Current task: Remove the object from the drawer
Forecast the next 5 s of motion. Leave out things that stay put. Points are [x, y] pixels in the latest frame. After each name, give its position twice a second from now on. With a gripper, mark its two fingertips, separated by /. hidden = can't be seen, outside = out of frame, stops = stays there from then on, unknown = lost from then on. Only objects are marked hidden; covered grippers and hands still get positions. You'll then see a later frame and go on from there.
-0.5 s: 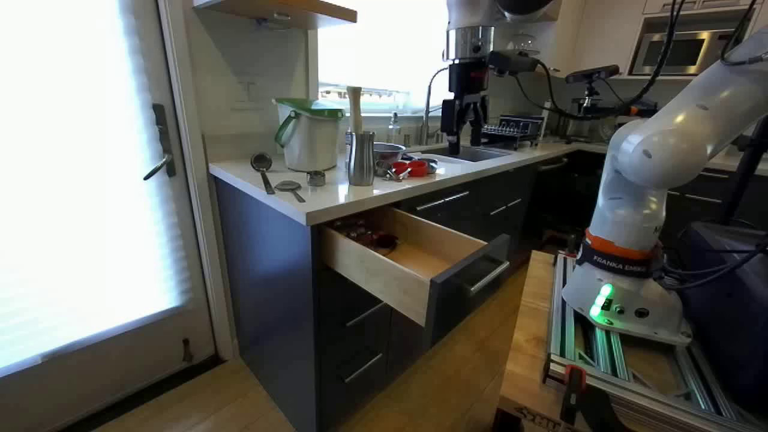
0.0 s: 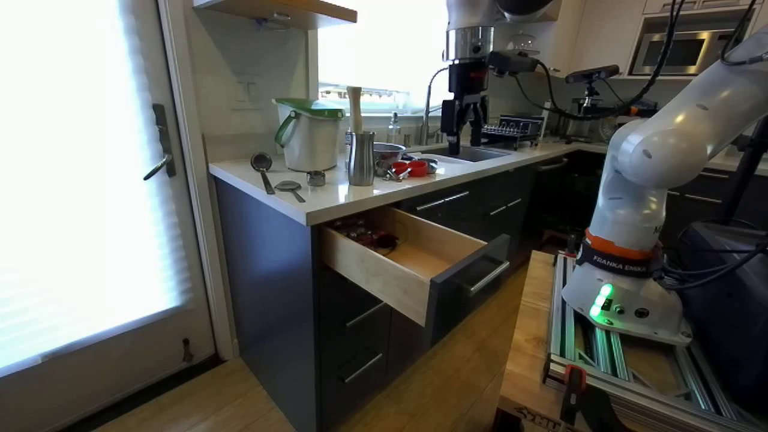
wooden drawer with dark gray front: [414, 265] [414, 265] [414, 265] [414, 265] [414, 265] [414, 265] [414, 265] [414, 265] [407, 262] [400, 259] [394, 256]
dark sunglasses: [378, 242] [378, 242] [378, 242] [378, 242] [378, 242] [378, 242] [378, 242] [378, 242] [373, 240] [367, 237] [361, 235]
gripper: [475, 147]/[455, 155] [446, 169]/[426, 177] [425, 210]/[404, 220] [416, 222]/[401, 228] [408, 235]/[406, 236] [406, 244]/[406, 245] [405, 245]/[405, 245] [405, 250]/[405, 250] [394, 251]/[393, 251] [386, 244]/[386, 244] [380, 240]/[380, 240]

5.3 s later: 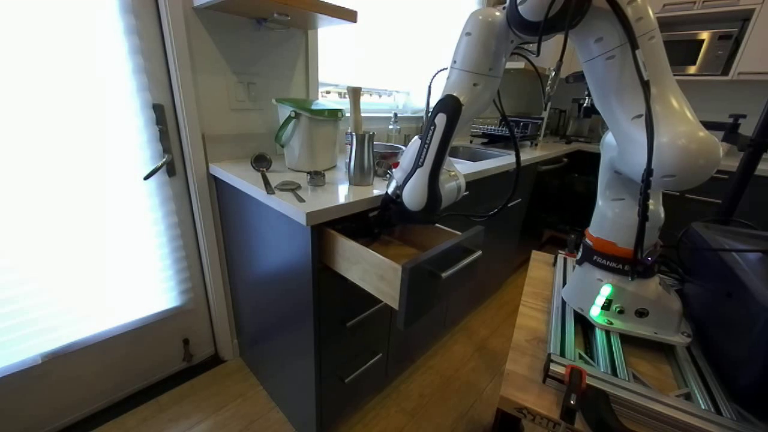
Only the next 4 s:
gripper: [375, 237]/[375, 237] [374, 236]/[374, 236] [372, 236]/[372, 236] [375, 237]/[374, 237] [383, 233]/[383, 233] [400, 241]/[400, 241] [418, 237]/[418, 237] [410, 216]/[404, 216] [402, 164]/[384, 158]

